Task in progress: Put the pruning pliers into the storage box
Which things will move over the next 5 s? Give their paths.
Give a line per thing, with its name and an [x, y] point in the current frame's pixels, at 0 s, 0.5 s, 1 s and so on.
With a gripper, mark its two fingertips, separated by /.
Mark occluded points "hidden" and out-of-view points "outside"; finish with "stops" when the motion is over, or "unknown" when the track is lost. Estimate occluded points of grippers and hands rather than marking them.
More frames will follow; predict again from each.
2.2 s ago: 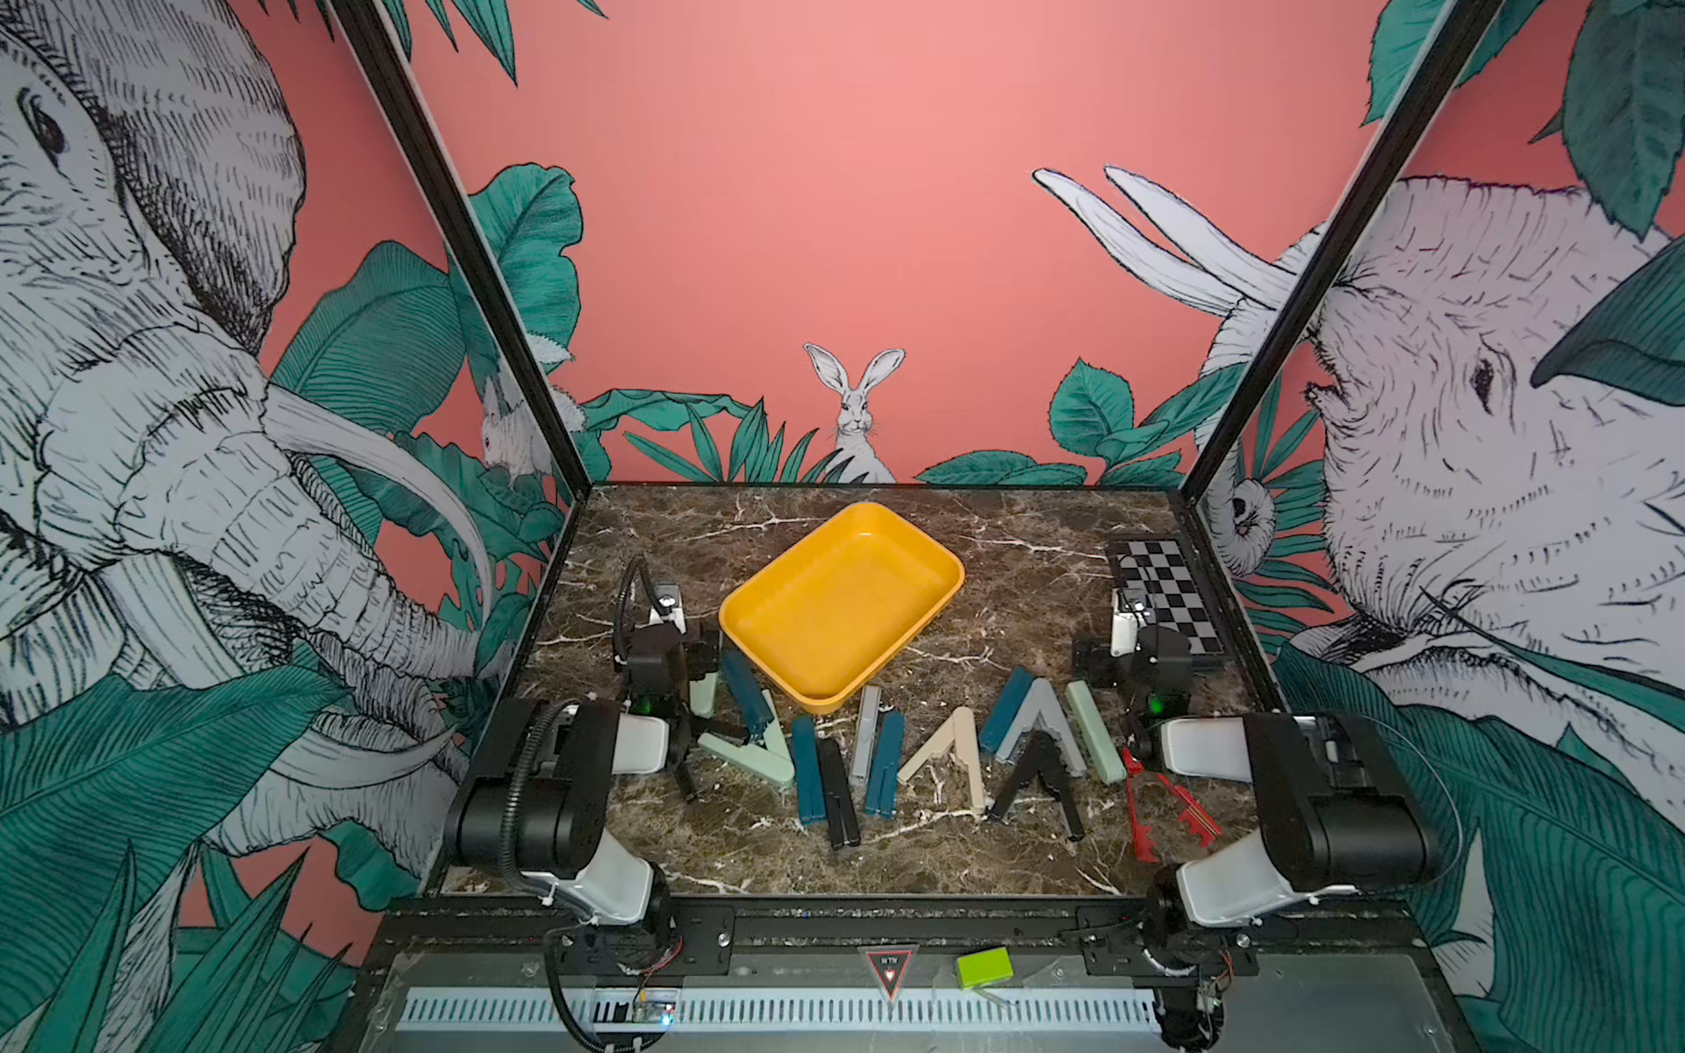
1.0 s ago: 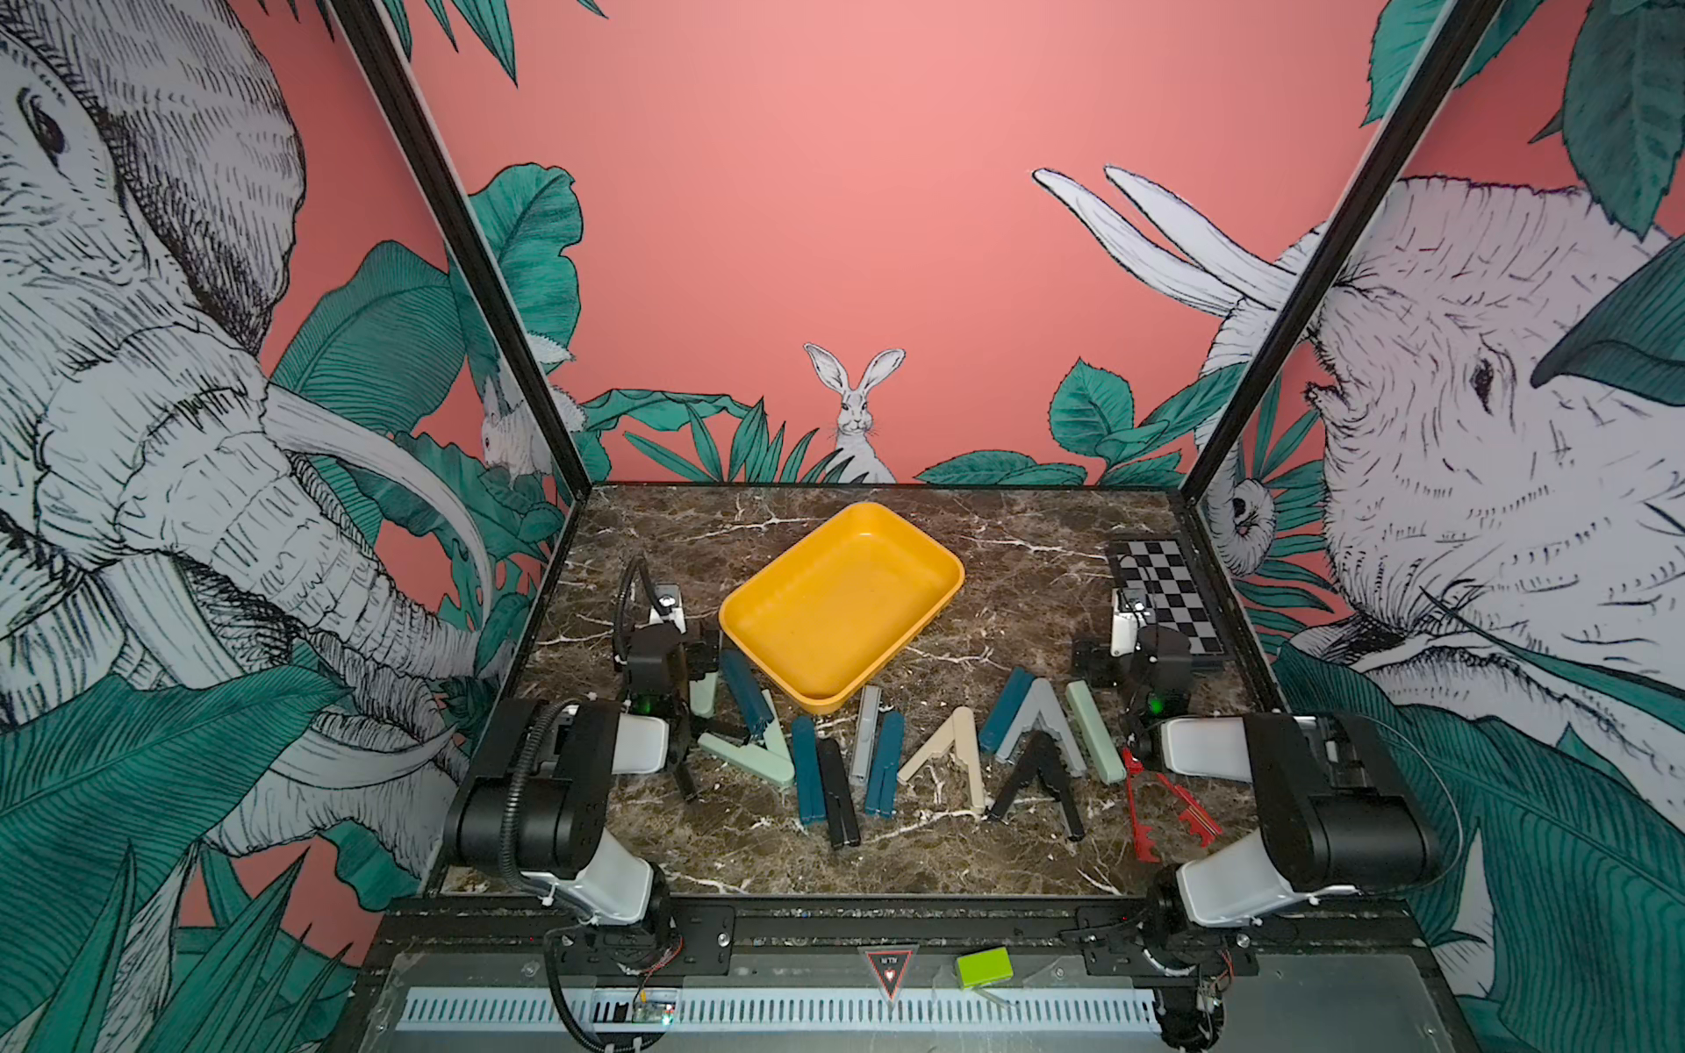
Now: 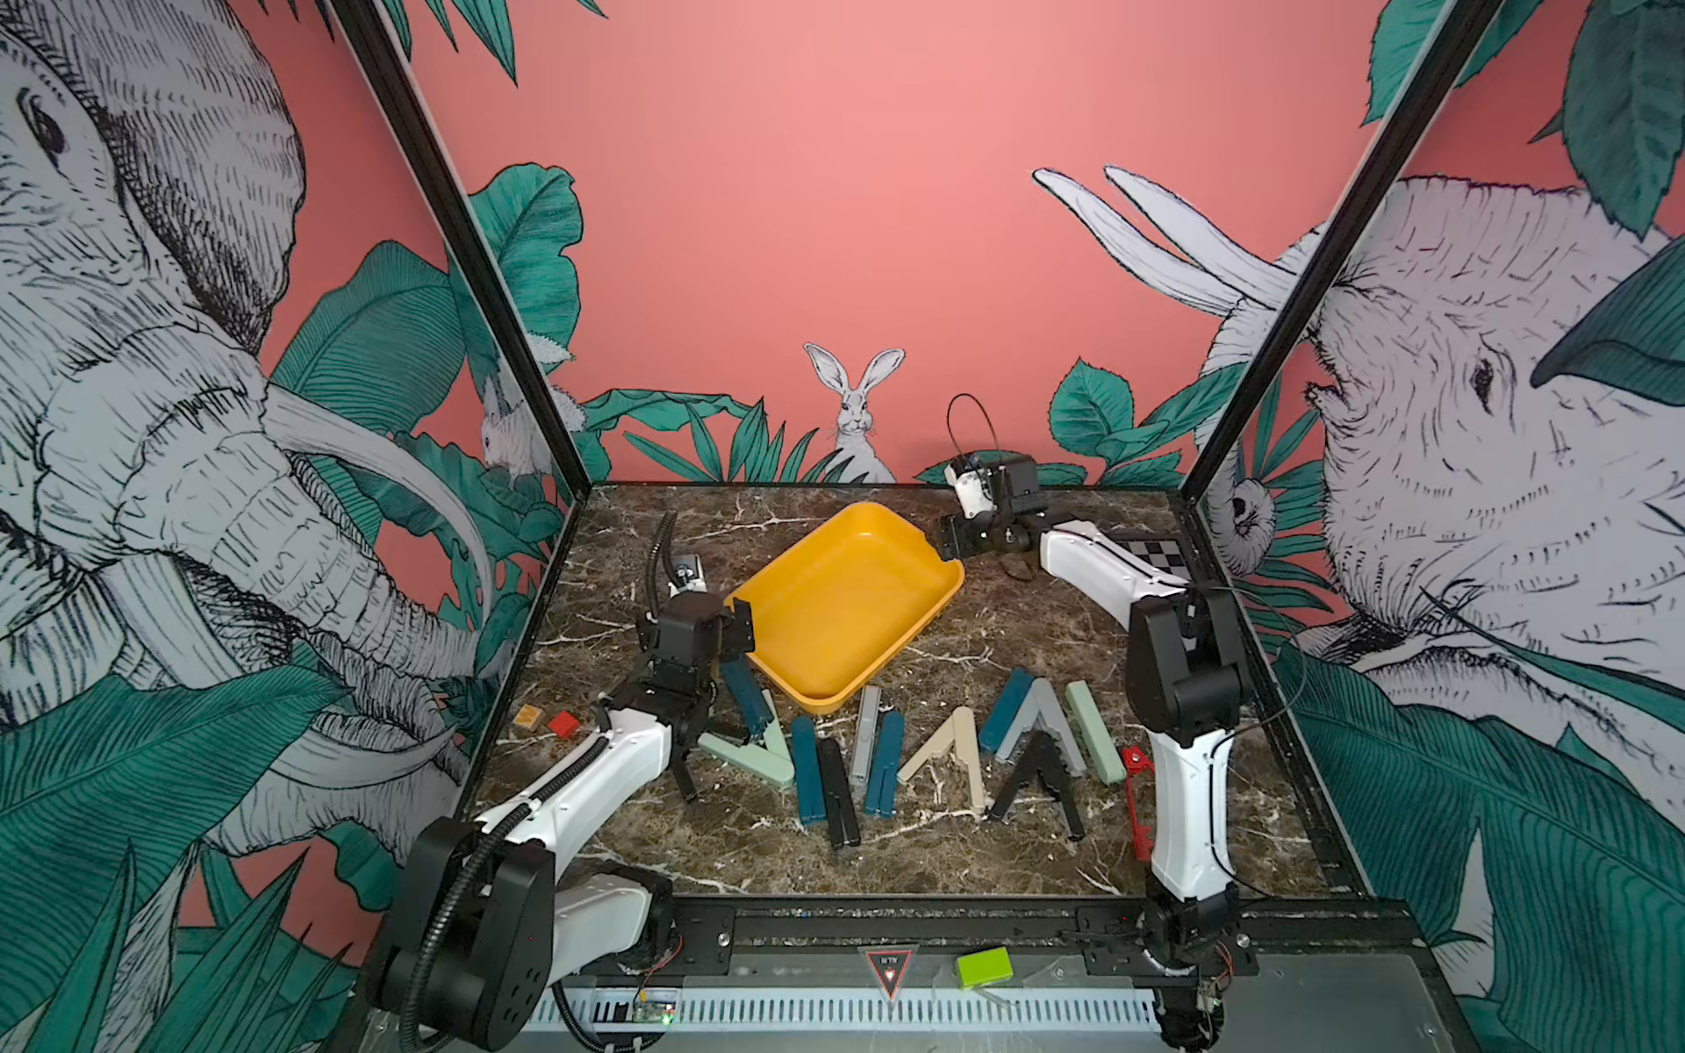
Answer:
yellow storage box: [842, 605] [842, 605] [838, 590] [879, 584] [928, 591] stops
robot's left gripper: [668, 612]/[733, 602] [655, 624]/[723, 613] [649, 627]/[717, 616] [642, 626]/[711, 614] [655, 632]/[722, 622] [674, 618]/[740, 612] [705, 596]/[770, 600] [709, 589]/[774, 593] [709, 587]/[775, 591] [705, 585]/[771, 587] [696, 582]/[763, 582]
robot's right gripper: [927, 537]/[962, 525] [918, 546]/[936, 538] [923, 555]/[930, 552] [978, 567]/[981, 566] [1036, 610]/[1038, 610] [1037, 600]/[1086, 602] [1086, 658]/[1129, 666] [1080, 719]/[1115, 726] [1075, 735]/[1103, 740] [1075, 731]/[1093, 735] [1081, 717]/[1096, 720]

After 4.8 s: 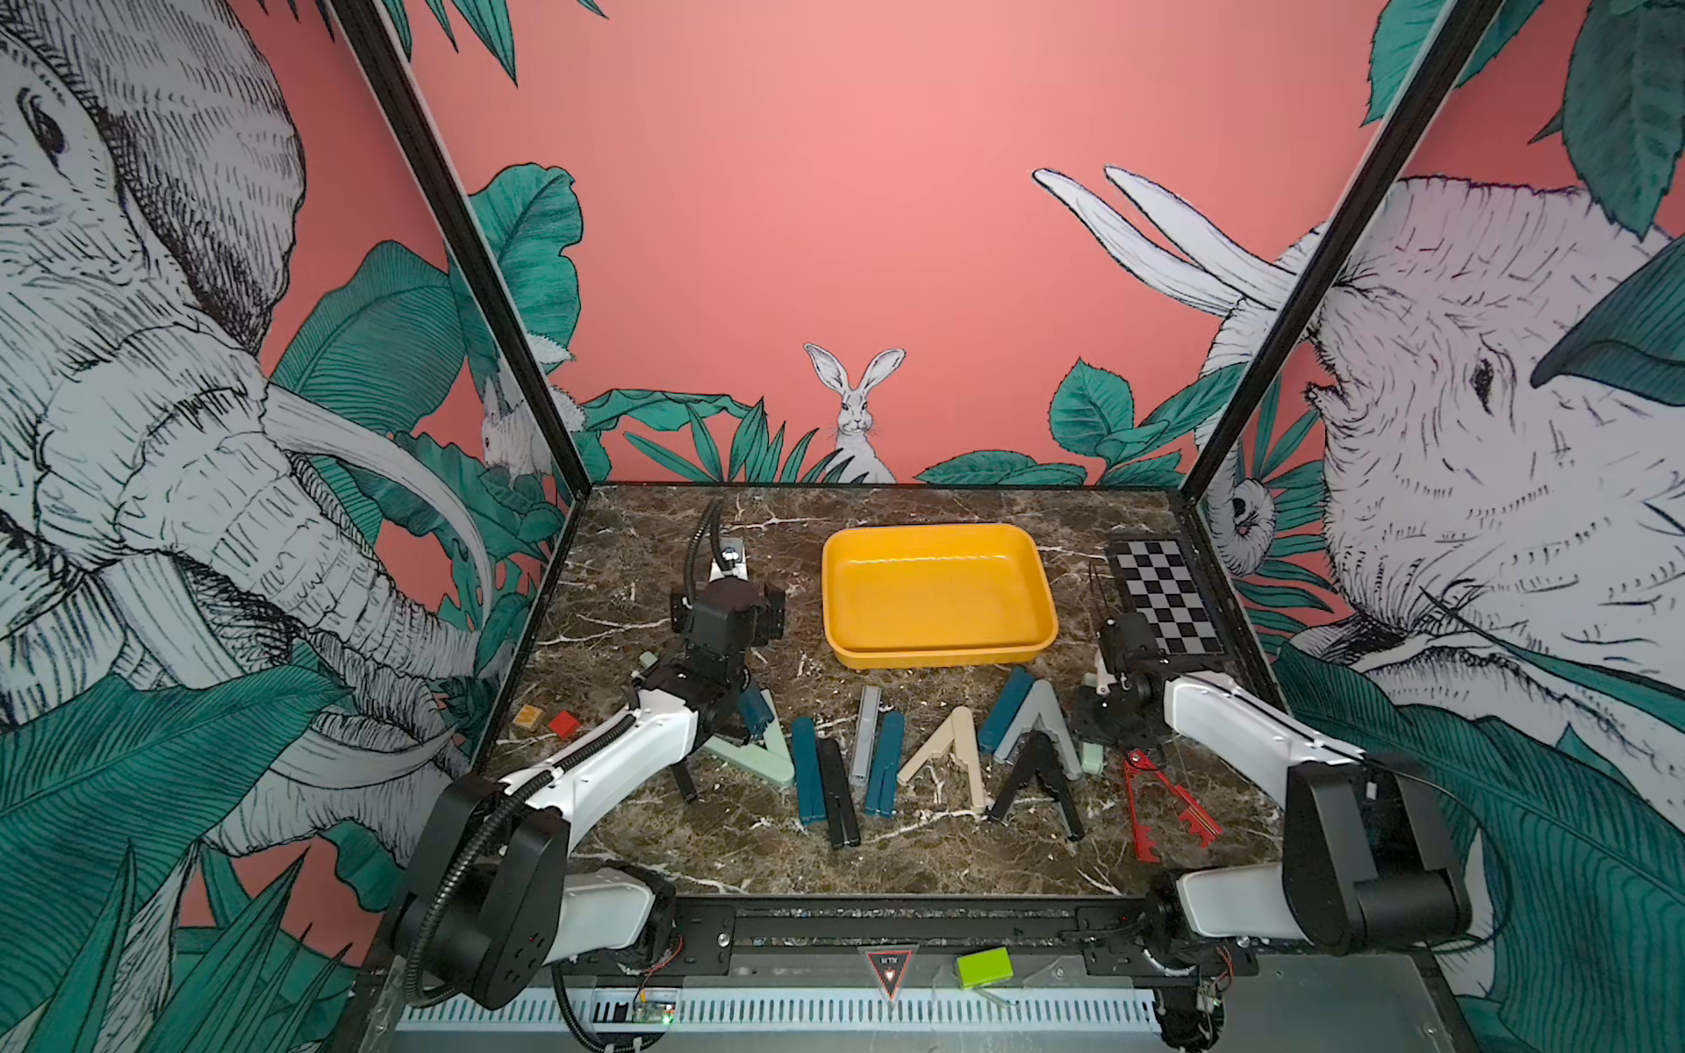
pale green pruning pliers: [1090, 727] [1103, 687] [1077, 625] [1029, 581] [1011, 577] [1011, 591] stops
robot's left gripper: [698, 584]/[765, 584] [694, 583]/[761, 581] [688, 588]/[756, 584] [673, 601]/[741, 593] [667, 609]/[734, 598] [664, 610]/[732, 598] [658, 613]/[726, 601] [644, 637]/[711, 621] [663, 644]/[728, 628] stops
robot's right gripper: [1076, 728]/[1091, 731] [1088, 691]/[1103, 695] [1053, 626]/[1067, 629] [1009, 579]/[1022, 580] [999, 585]/[1013, 584] [1003, 605]/[1016, 605] [1000, 605]/[1013, 605] [992, 605]/[1021, 604] [998, 577]/[1038, 577] [1009, 589]/[1050, 590] [1032, 642]/[1069, 647]

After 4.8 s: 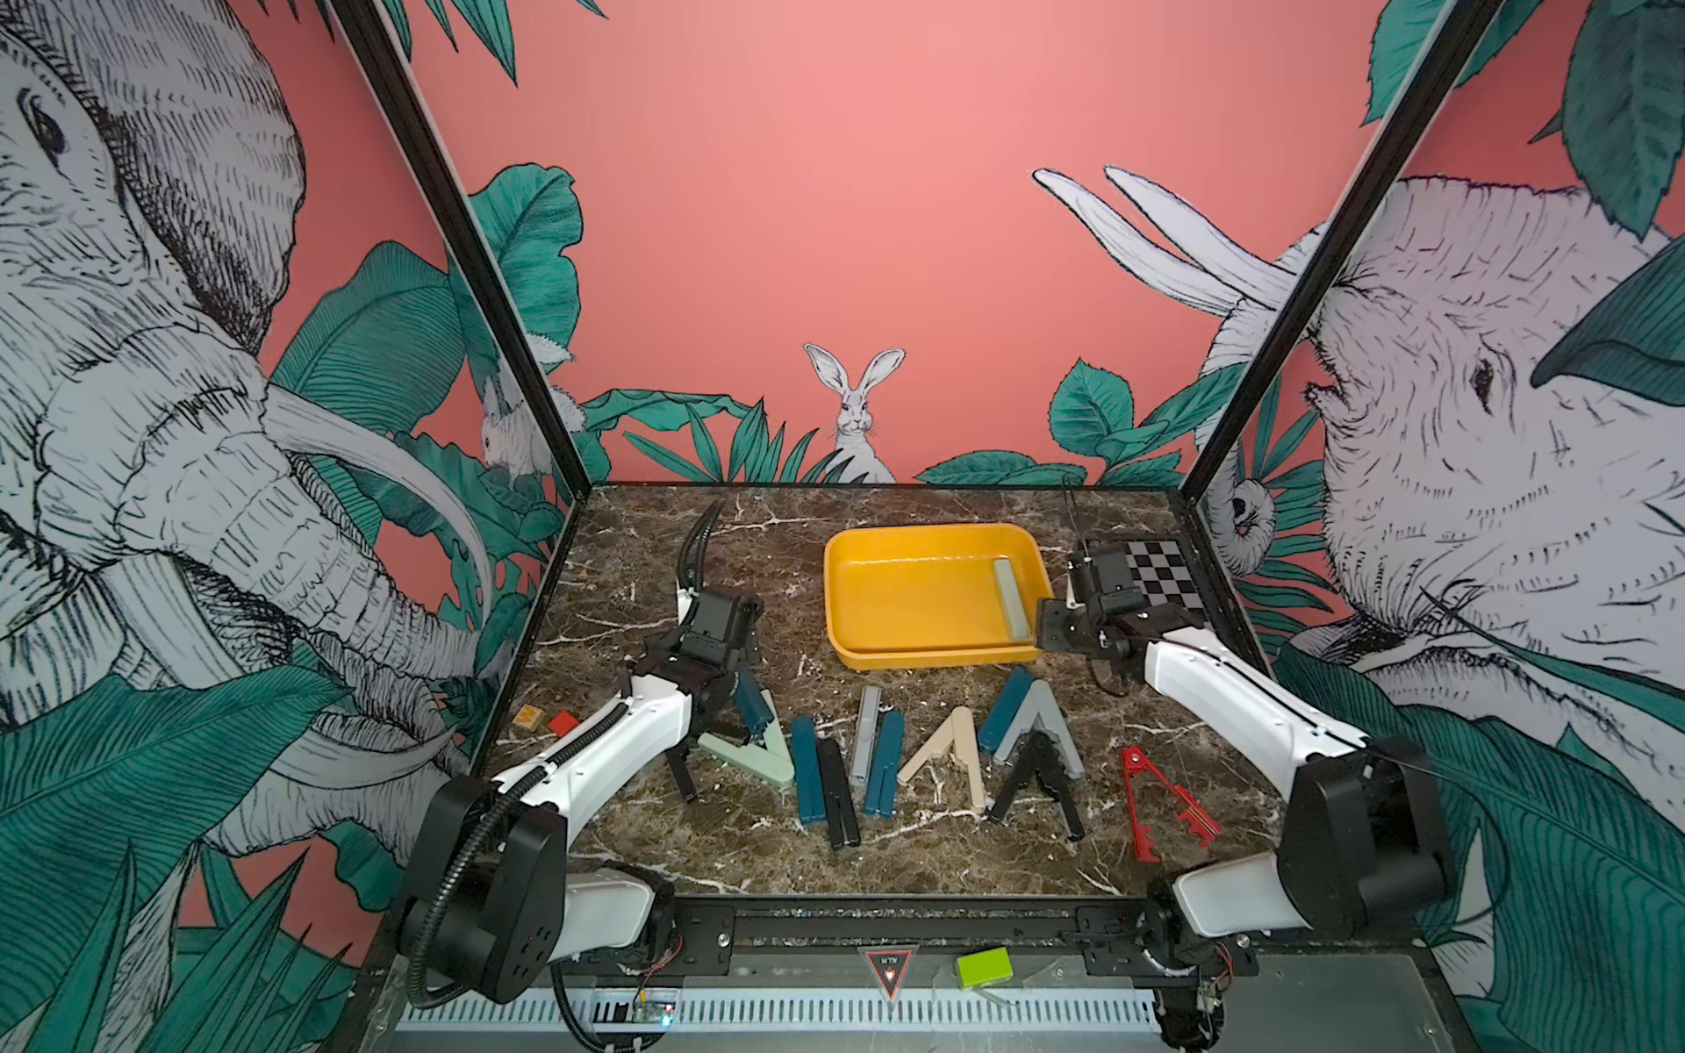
grey pruning pliers: [1040, 721] [1040, 721] [1040, 727] [1051, 718] [1061, 712] [1061, 716] [1060, 717] [1055, 719] [1076, 715] [1092, 696] [1100, 674]
robot's right gripper: [1037, 621]/[1077, 625] [1030, 684]/[1062, 689] [1031, 704]/[1062, 708] [1051, 696]/[1072, 700] [1061, 690]/[1101, 706] [1064, 693]/[1104, 712] [1049, 689]/[1090, 710] [1046, 693]/[1079, 711] [1073, 694]/[1102, 712] [1089, 673]/[1103, 683] [1095, 654]/[1110, 664]

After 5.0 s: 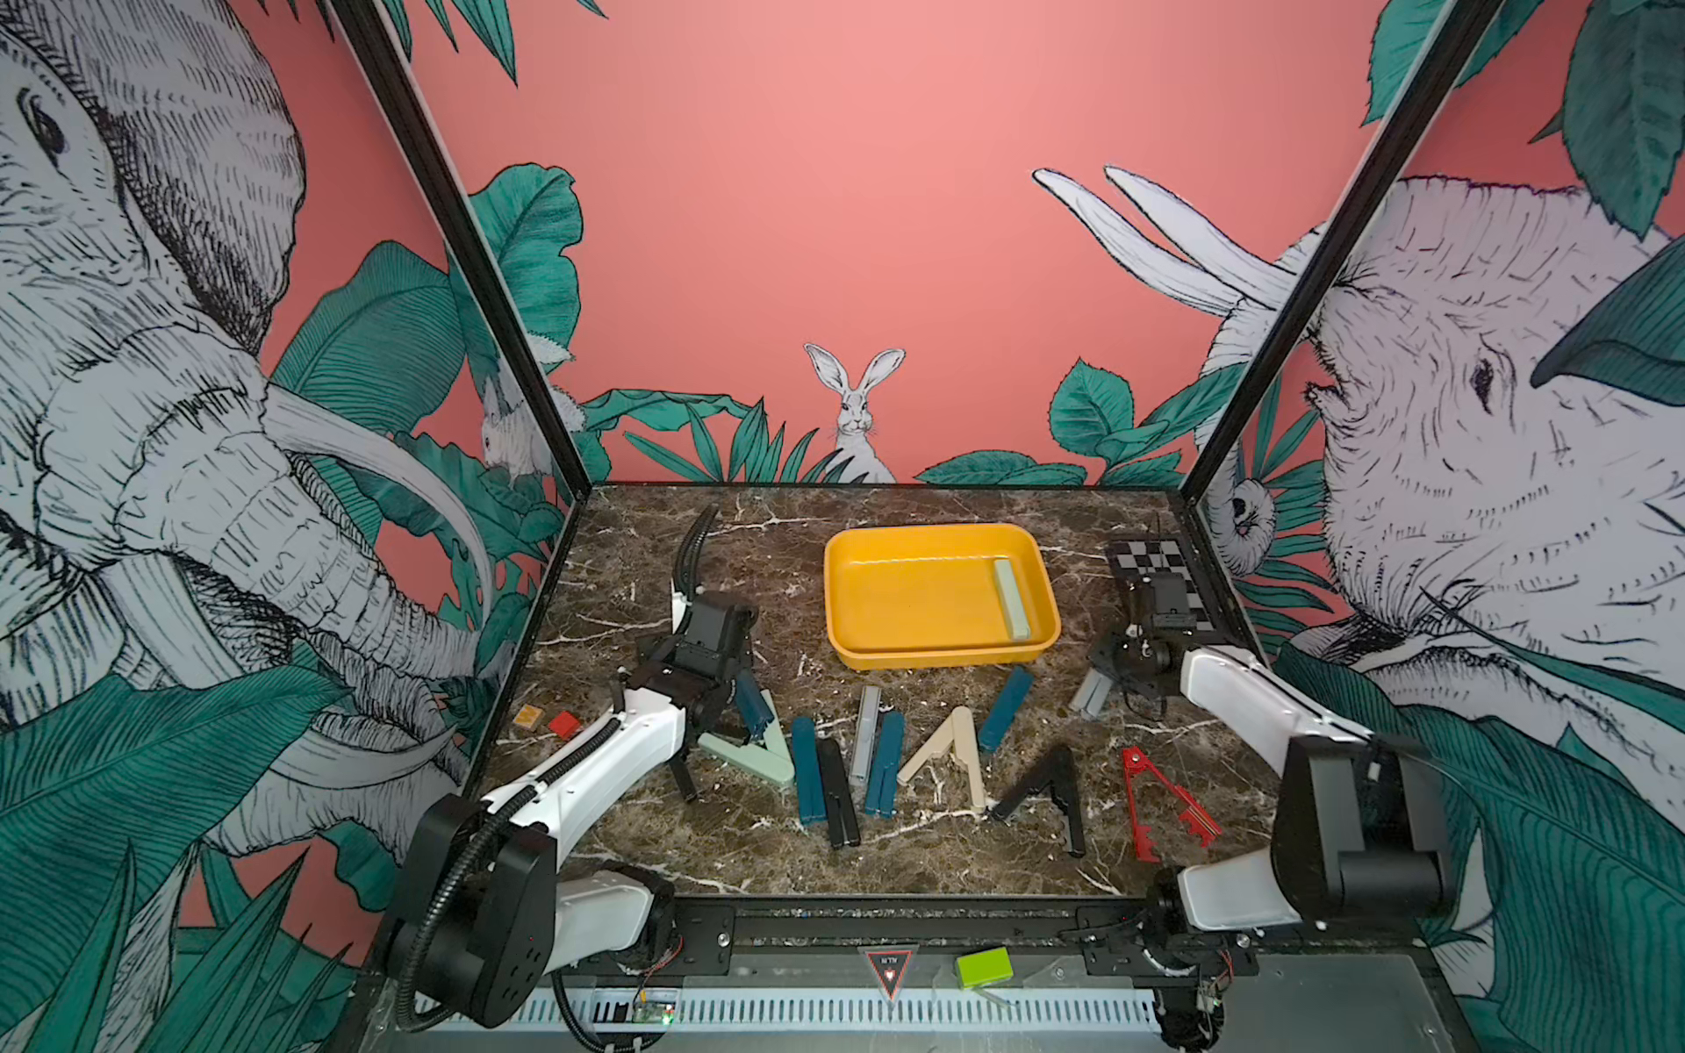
grey pruning pliers: [1100, 674] [1014, 606] [978, 585] [986, 596] [995, 600] [995, 602] [994, 601] [991, 598] stops
robot's right gripper: [1095, 654]/[1109, 664] [1008, 556]/[1024, 560] [964, 584]/[979, 584] [973, 587]/[988, 587] [981, 589]/[995, 589] [981, 593]/[997, 592] [972, 593]/[1001, 592] [981, 587]/[992, 587] [979, 584]/[991, 584] [970, 574]/[994, 575] [963, 570]/[994, 571]

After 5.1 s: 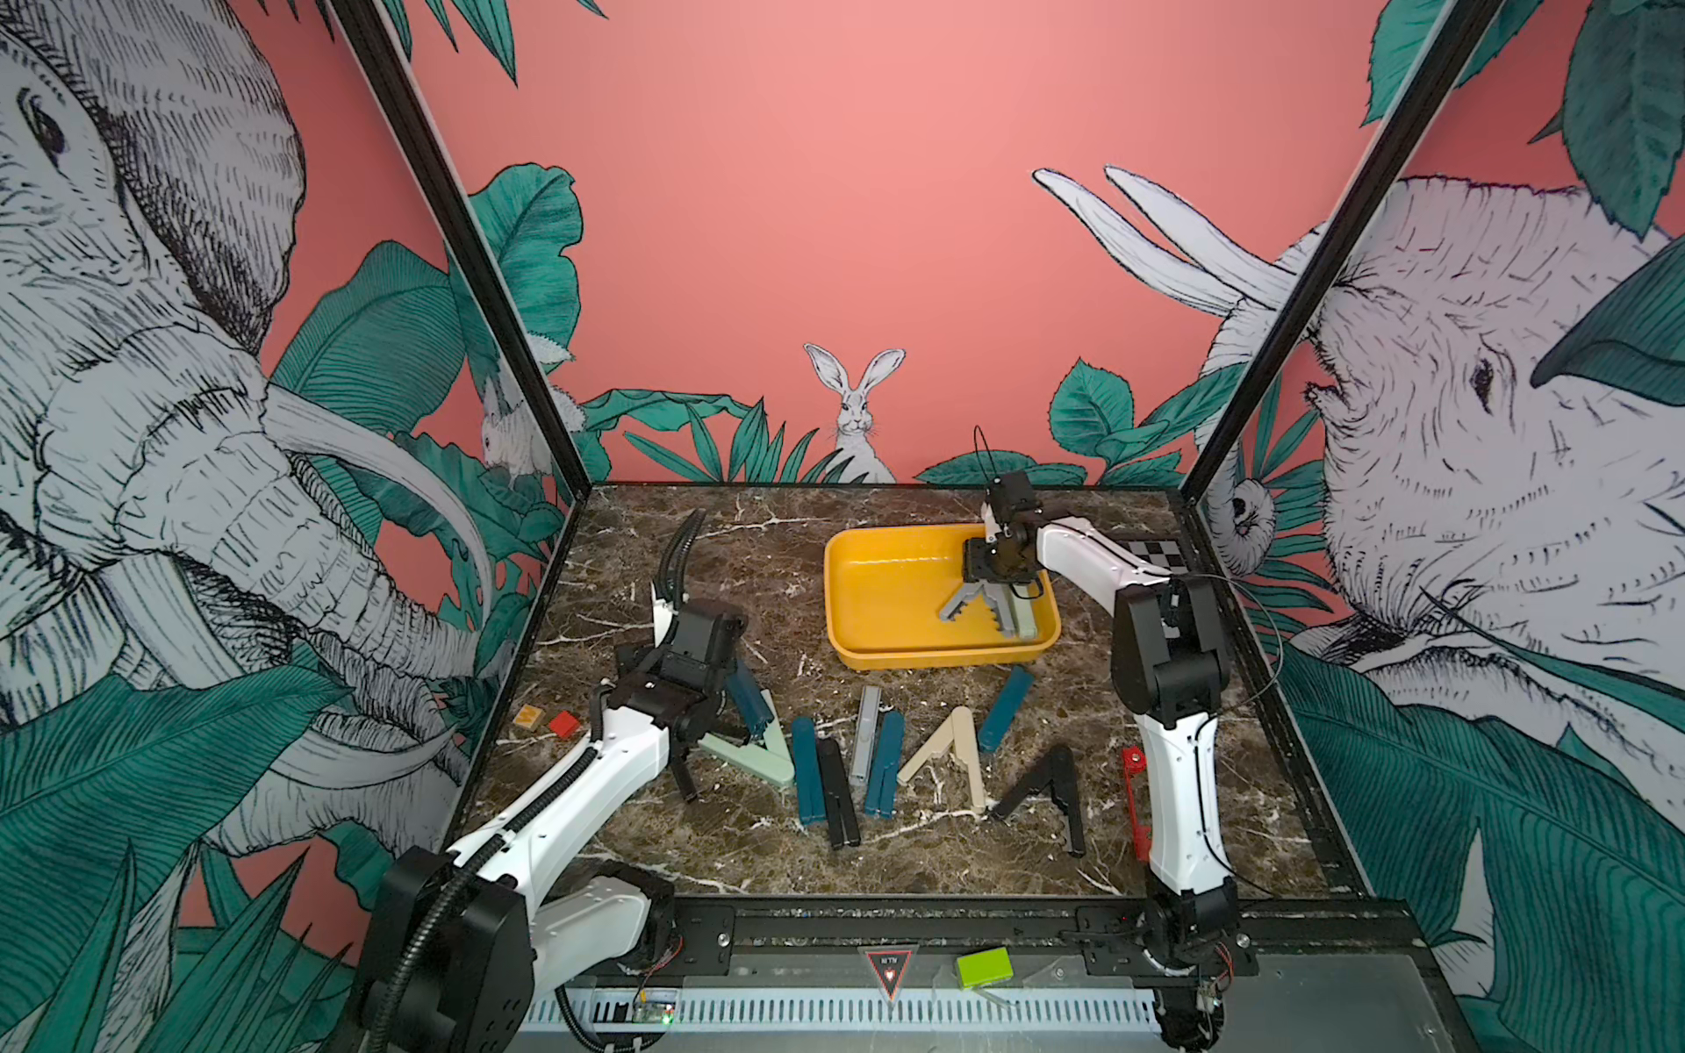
grey pruning pliers: [979, 592] [983, 599] [976, 602] [968, 605] [957, 598] [946, 592] stops
robot's left gripper: [635, 650]/[704, 633] [635, 655]/[703, 638] [631, 657]/[700, 640] [629, 659]/[698, 643] [624, 659]/[693, 641] [624, 658]/[694, 642] [681, 613]/[750, 610] [777, 587]/[844, 604] [954, 630]/[1007, 672] [979, 684]/[1023, 720] [991, 698]/[1028, 727]
robot's right gripper: [963, 572]/[996, 574] [963, 580]/[1003, 583] [959, 599]/[999, 602] [955, 600]/[984, 604] [960, 573]/[969, 576] [953, 573]/[983, 580] [950, 582]/[992, 595] [986, 570]/[1035, 585] [1077, 604]/[1126, 629] [1102, 624]/[1149, 654] [1099, 628]/[1145, 659]

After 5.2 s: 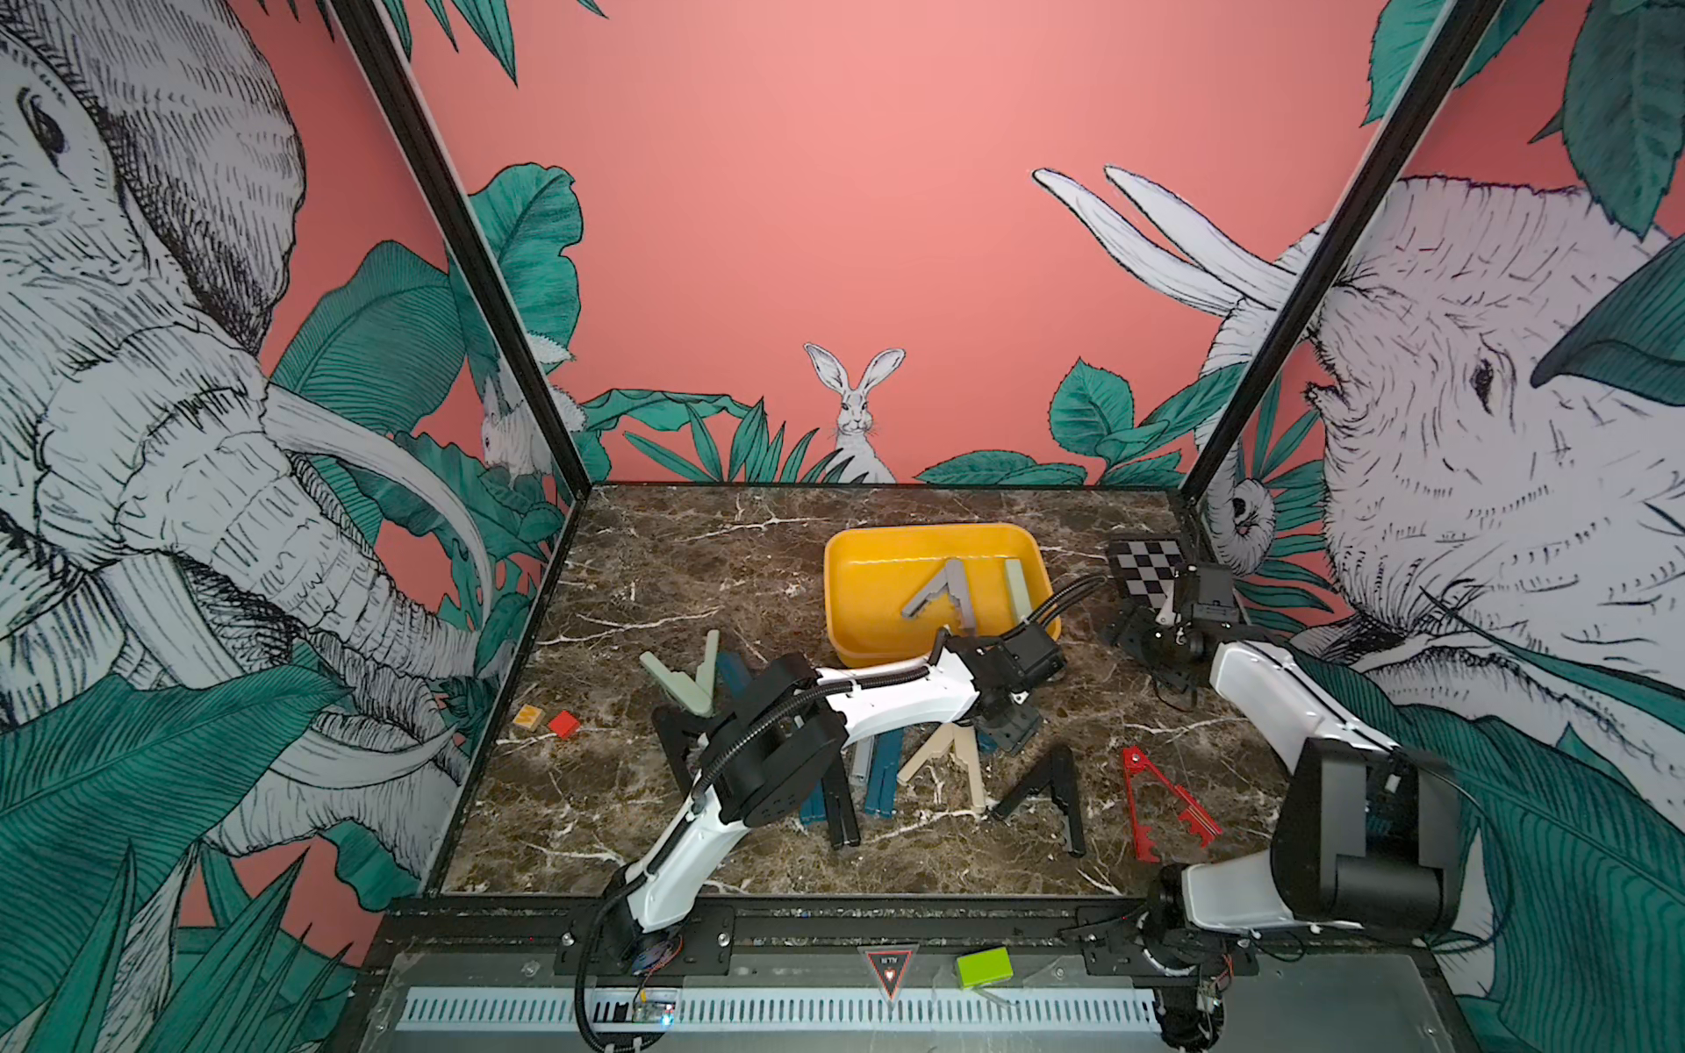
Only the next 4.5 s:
teal pruning pliers: [1006, 711] [1006, 711] [1006, 711] [1006, 711] [1001, 708] [1001, 708] [1001, 708] [983, 693] [940, 655] [897, 618]
robot's left gripper: [987, 704]/[1022, 733] [985, 709]/[1019, 736] [985, 714]/[1012, 736] [984, 714]/[1005, 732] [992, 705]/[1011, 721] [988, 702]/[1018, 728] [989, 718]/[1007, 733] [991, 699]/[1006, 712] [916, 592]/[935, 601] [866, 610]/[883, 616]

